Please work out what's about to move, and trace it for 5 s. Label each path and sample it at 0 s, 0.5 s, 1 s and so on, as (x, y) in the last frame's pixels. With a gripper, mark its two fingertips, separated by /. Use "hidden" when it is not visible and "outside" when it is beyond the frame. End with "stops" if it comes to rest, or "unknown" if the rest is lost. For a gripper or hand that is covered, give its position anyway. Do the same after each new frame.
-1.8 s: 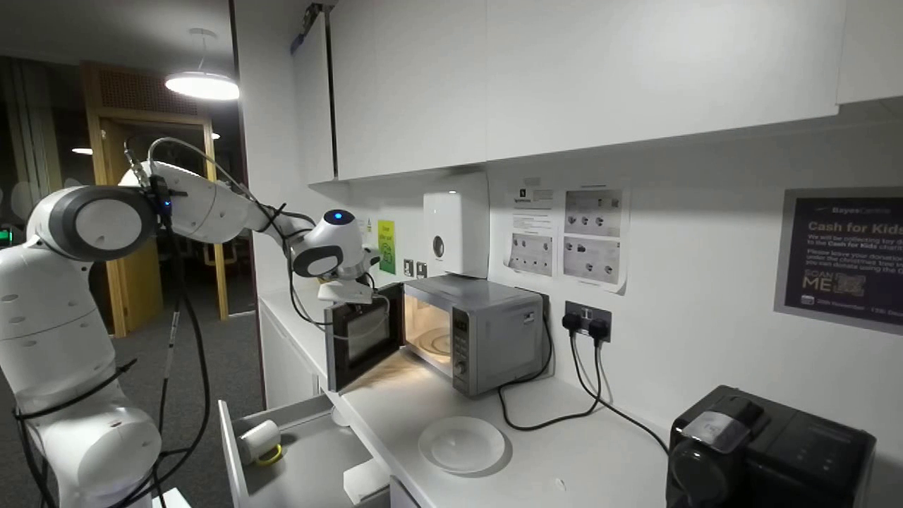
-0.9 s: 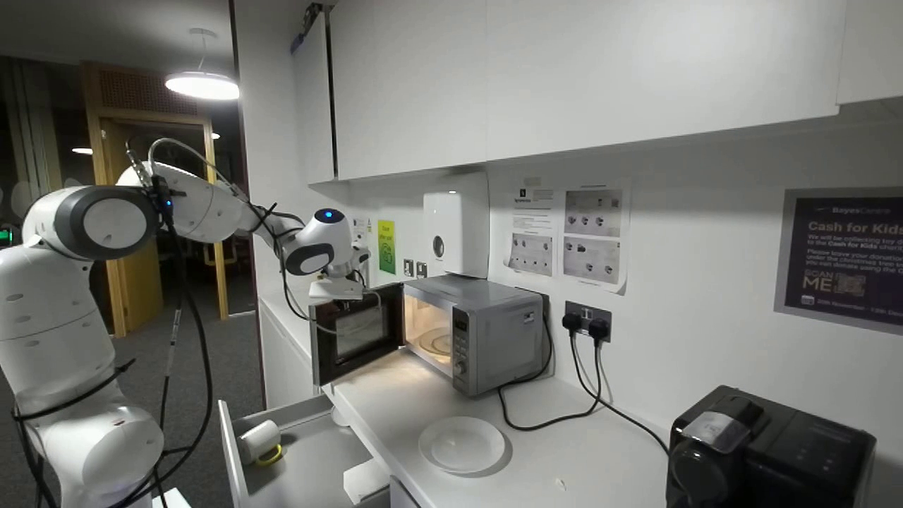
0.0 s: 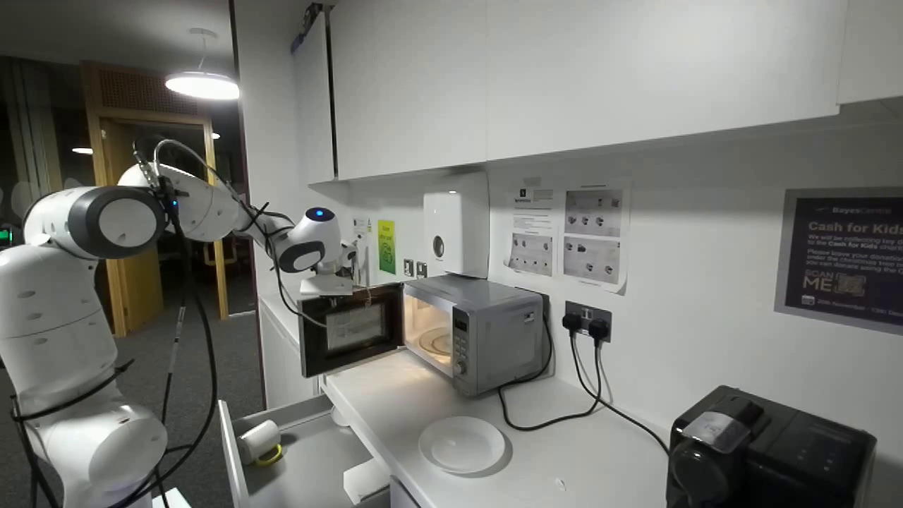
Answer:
gripper: (336, 306)/(336, 306) (333, 303)/(333, 303) (332, 301)/(332, 301) (330, 302)/(330, 302) (330, 304)/(330, 304) (341, 303)/(341, 303) (356, 302)/(356, 302) (375, 306)/(374, 306) (388, 313)/(388, 313) (399, 316)/(399, 316) (413, 324)/(413, 324)

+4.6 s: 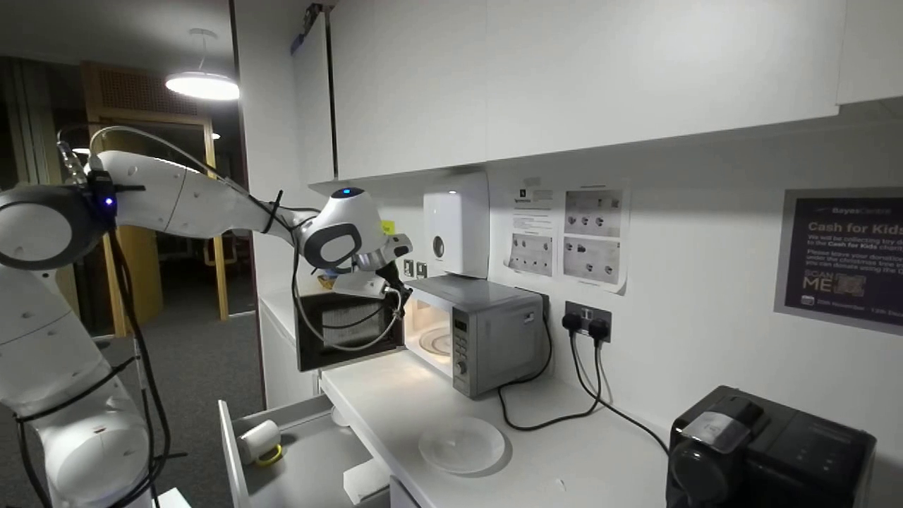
gripper: (402, 317)/(402, 317) (416, 327)/(416, 327) (419, 348)/(418, 348) (418, 359)/(418, 359) (418, 360)/(417, 360) (418, 364)/(418, 364) (431, 381)/(431, 381) (443, 396)/(442, 396) (445, 413)/(445, 413) (435, 423)/(435, 423) (433, 432)/(433, 432)

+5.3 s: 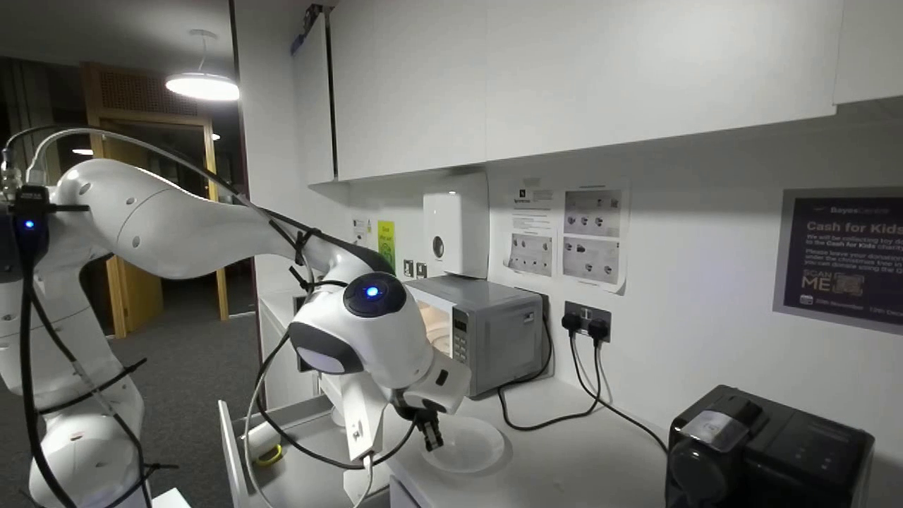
gripper: (436, 440)/(435, 440) (439, 446)/(438, 446) (437, 453)/(437, 452) (436, 452)/(436, 452) (437, 452)/(437, 452) (437, 452)/(437, 451) (437, 452)/(436, 451) (436, 458)/(436, 458) (428, 468)/(428, 467) (422, 471)/(422, 470) (416, 466)/(416, 466)

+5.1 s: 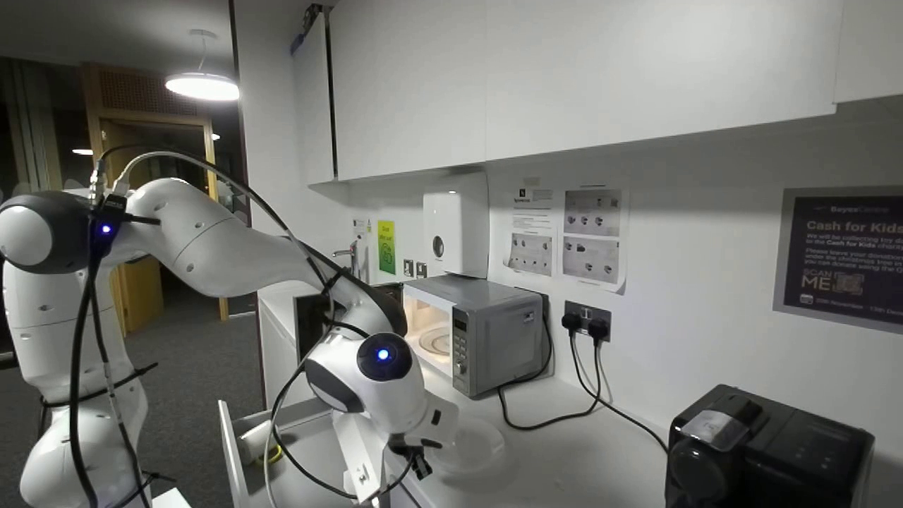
gripper: (416, 466)/(416, 465) (415, 463)/(415, 463) (432, 461)/(432, 461) (435, 476)/(434, 476) (437, 480)/(437, 479) (445, 489)/(438, 463) (449, 497)/(440, 447) (449, 484)/(442, 435) stops

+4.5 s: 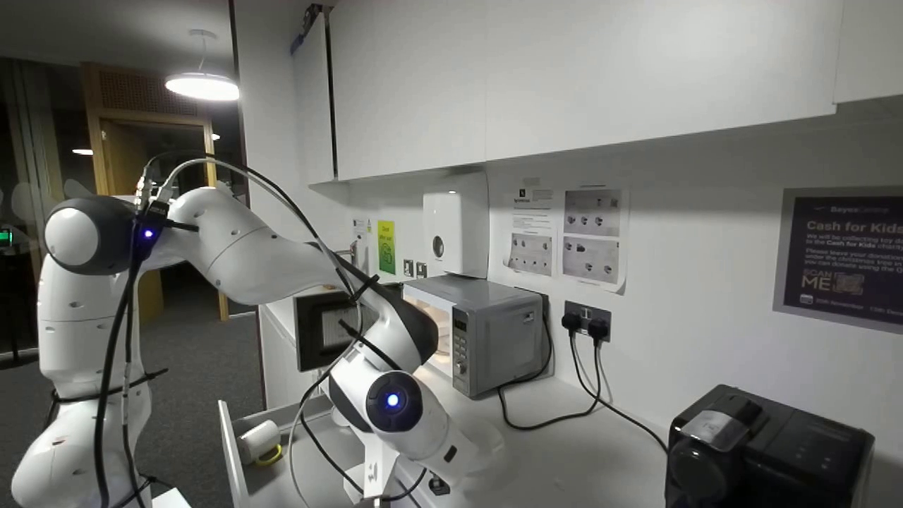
white plate: (461, 445) (461, 445) (461, 445) (461, 445) (461, 445) (461, 445) (461, 440) (461, 434) (459, 427) (449, 415) (432, 398)
gripper: (446, 481)/(440, 431) (449, 480)/(447, 430) (448, 484)/(448, 434) (448, 483)/(448, 437) (452, 481)/(452, 436) (457, 475)/(456, 435) (457, 465)/(457, 452) (458, 457)/(458, 455) (458, 455)/(458, 453) (449, 442)/(449, 440) (430, 425)/(430, 424)

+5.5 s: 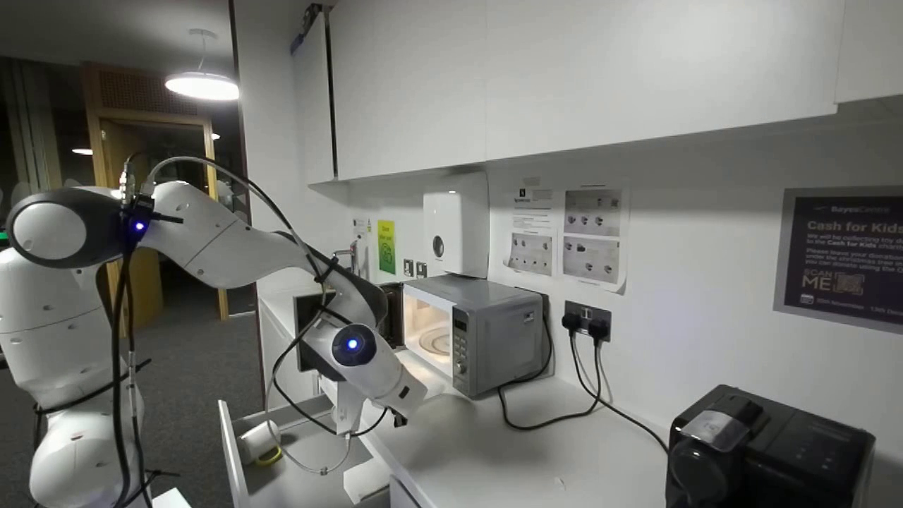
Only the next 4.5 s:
white plate: (411, 380) (409, 372) (408, 367) (408, 367) (408, 366) (409, 366) (411, 358) (409, 350) (409, 346) (413, 343)
gripper: (408, 412)/(408, 410) (405, 386)/(405, 385) (405, 386)/(404, 385) (404, 386)/(404, 385) (404, 388)/(404, 386) (405, 390)/(405, 388) (402, 376)/(402, 375) (401, 367)/(401, 366) stops

